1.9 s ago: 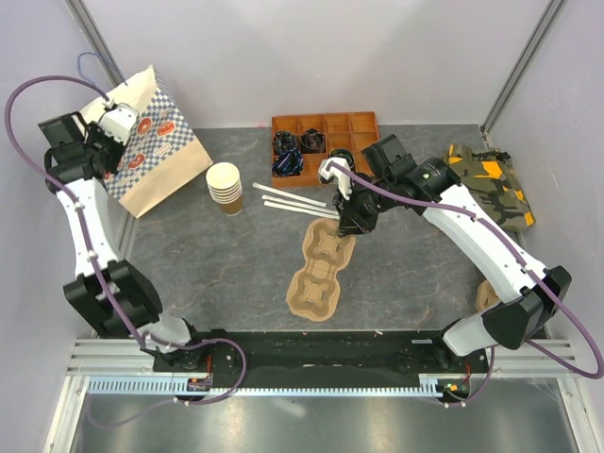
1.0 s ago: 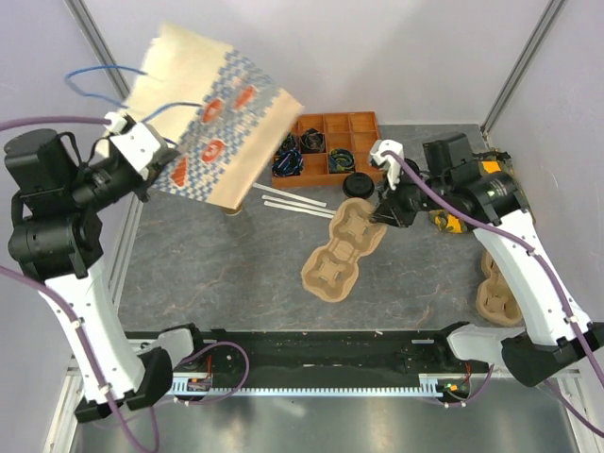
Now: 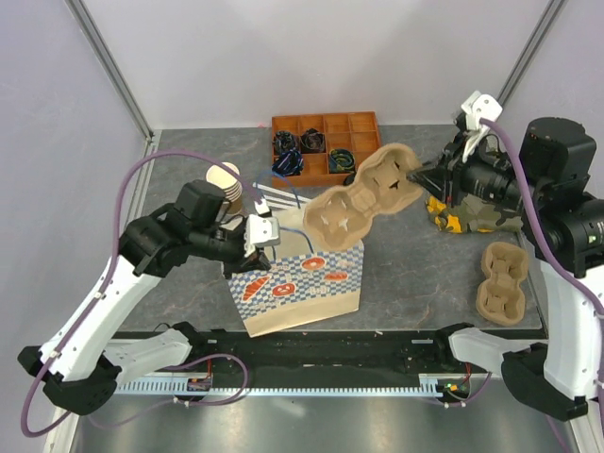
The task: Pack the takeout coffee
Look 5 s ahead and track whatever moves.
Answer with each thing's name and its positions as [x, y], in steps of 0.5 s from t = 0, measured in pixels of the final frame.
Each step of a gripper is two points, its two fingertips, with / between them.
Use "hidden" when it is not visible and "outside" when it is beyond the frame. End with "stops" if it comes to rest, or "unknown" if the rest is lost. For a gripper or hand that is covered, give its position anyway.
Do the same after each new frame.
checkered paper bag: [296, 275] [294, 270] [293, 270] [293, 270] [293, 268] [293, 268] [295, 274] [301, 275] [309, 272] stops
brown pulp cup carrier: [363, 197] [370, 191] [370, 207] [360, 209] [351, 200] [340, 182] [323, 191] [323, 195] [330, 204] [322, 237] [315, 268]
robot's left gripper: [271, 266]/[271, 266] [283, 243]/[289, 270] [246, 177]/[265, 211] [274, 162]/[291, 194] [276, 196]/[276, 196] [257, 202]/[257, 202] [260, 213]/[260, 213] [257, 212]/[257, 212] stops
robot's right gripper: [410, 171]/[413, 169] [419, 171]/[422, 169] [417, 187]/[420, 185] [404, 188]/[407, 187] [387, 189]/[390, 187] [364, 153]/[366, 151] [341, 172]/[343, 169] [352, 158]/[354, 155] [364, 169]/[366, 166] [339, 210]/[340, 207] [329, 236]/[330, 233]

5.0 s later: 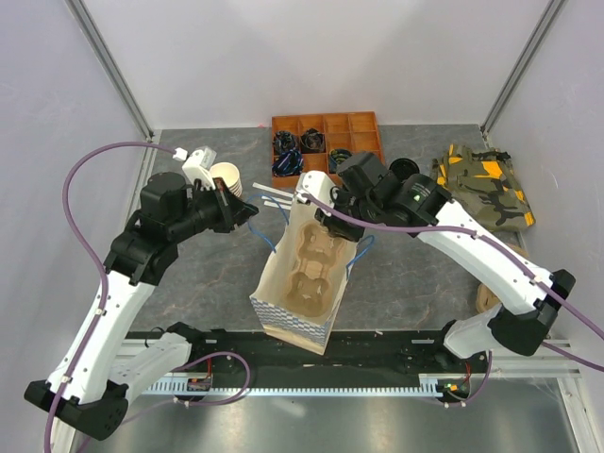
brown pulp cup carrier: [315, 267] [309, 279] [317, 288] stops
robot's left gripper: [257, 208]/[257, 208] [257, 208]/[257, 208] [257, 209]/[257, 209] [251, 216]/[264, 218] [238, 193]/[265, 206] [217, 154]/[244, 159] [233, 169]/[253, 175] [237, 170]/[255, 175] [238, 164]/[255, 170] stops
robot's right gripper: [330, 233]/[331, 230] [323, 246]/[324, 243] [322, 254]/[325, 243] [306, 222]/[319, 192] [326, 165]/[353, 134] [382, 129]/[414, 115] [372, 174]/[393, 155] [360, 184]/[378, 165] [347, 185]/[365, 166] [348, 193]/[366, 174] [349, 197]/[366, 178]

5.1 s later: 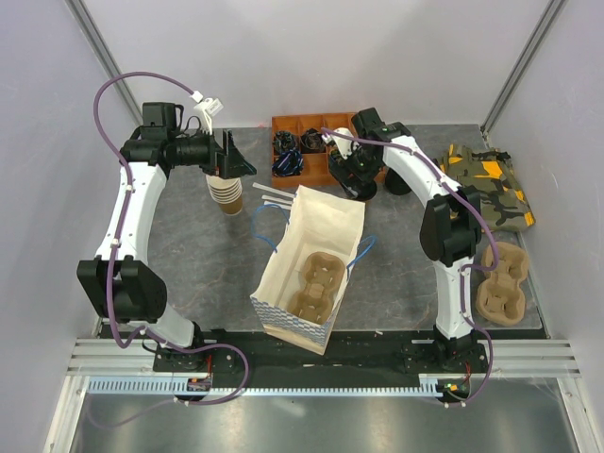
coffee cup with black lid: [361, 190] [361, 190] [361, 190] [361, 190] [361, 190] [359, 190] [362, 184] [357, 141] [333, 164] [319, 215] [318, 234]
robot's left gripper: [239, 165]/[255, 170] [240, 163]/[255, 169] [241, 163]/[255, 169] [241, 163]/[255, 169] [241, 163]/[255, 169] [241, 163]/[255, 169] [241, 162]/[253, 165] [230, 185]/[239, 196] [241, 233]/[249, 250] [263, 235]/[274, 248] [272, 232]/[272, 232]
robot's right gripper: [350, 197]/[366, 177] [350, 197]/[367, 177] [352, 196]/[370, 177] [354, 195]/[371, 177] [354, 194]/[369, 178] [353, 195]/[367, 180] [357, 185]/[371, 170] [370, 132]/[391, 111] [339, 175]/[354, 144] [327, 229]/[333, 195] [320, 243]/[321, 211]

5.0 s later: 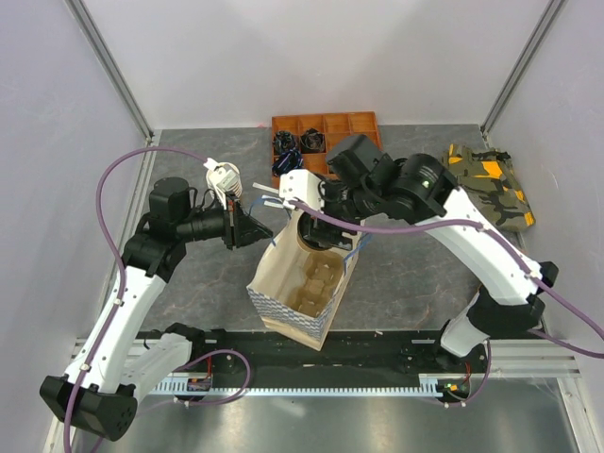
coffee cup with black lid: [317, 233] [324, 246] [328, 252] [323, 239] [323, 241] [324, 249] [325, 257] [323, 255] [321, 254] [322, 257] [326, 259]
robot's left gripper: [272, 232]/[272, 232] [274, 241]/[274, 241] [272, 244]/[272, 244] [272, 244]/[272, 244] [275, 244]/[275, 244] [278, 242]/[278, 242] [278, 243]/[278, 243] [277, 240]/[277, 240] [278, 239]/[278, 239] [273, 240]/[273, 240] [268, 243]/[268, 243]
robot's right gripper: [321, 242]/[323, 210] [325, 249]/[326, 221] [333, 263]/[333, 237] [328, 250]/[331, 225] [318, 232]/[323, 206] [317, 240]/[324, 215] [324, 262]/[332, 238] [321, 259]/[329, 236] [323, 261]/[330, 238] [324, 262]/[330, 238] [330, 264]/[331, 239]

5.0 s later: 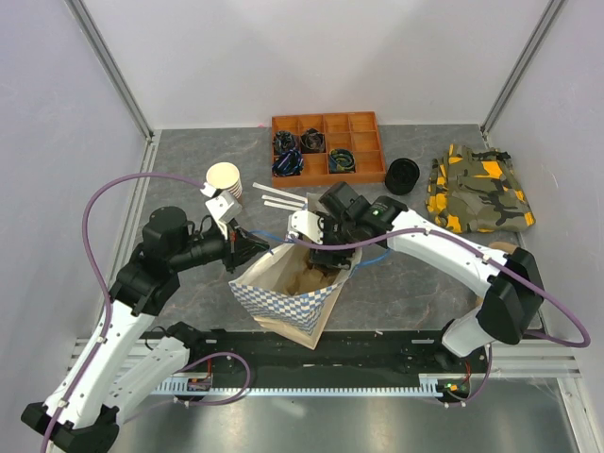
checkered paper bag: [298, 277] [295, 279] [295, 281] [299, 280] [305, 273] stops
brown pulp cup carrier: [311, 285] [309, 285] [307, 283] [309, 280] [312, 277] [321, 271] [323, 270] [322, 272] [320, 276] [318, 279] [317, 283]
coffee cup with black lid: [326, 259] [327, 259] [329, 259] [331, 257] [334, 255] [337, 255] [338, 254] [337, 251] [333, 245] [331, 245] [330, 250]
robot's left gripper: [268, 243]/[268, 243] [262, 236]/[262, 237] [259, 242]/[259, 242] [264, 246]/[264, 246] [262, 248]/[262, 248] [254, 232]/[254, 232] [254, 241]/[254, 241] [255, 241]/[255, 241] [255, 240]/[255, 240] [259, 243]/[259, 243] [263, 248]/[263, 248]
robot's right gripper: [330, 264]/[331, 239] [332, 264]/[330, 239] [333, 262]/[332, 237] [336, 263]/[337, 238] [337, 262]/[340, 237] [344, 264]/[344, 238] [344, 262]/[340, 236] [344, 258]/[340, 233] [340, 249]/[337, 224] [342, 258]/[338, 233] [335, 251]/[334, 226]

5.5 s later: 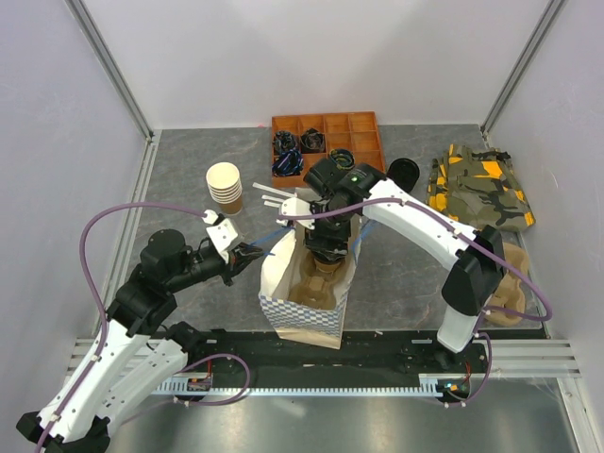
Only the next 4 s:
robot's left gripper: [264, 250]/[264, 250] [265, 251]/[265, 251] [264, 250]/[264, 250] [264, 249]/[264, 249] [265, 247]/[265, 247] [266, 246]/[266, 246] [265, 241]/[269, 247] [261, 228]/[275, 251] [260, 227]/[276, 261]
robot's right gripper: [331, 257]/[331, 233] [330, 260]/[330, 236] [333, 264]/[333, 240] [334, 262]/[334, 238] [335, 262]/[334, 232] [336, 253]/[337, 222] [337, 248]/[337, 215] [336, 240]/[338, 205] [334, 222]/[341, 184]

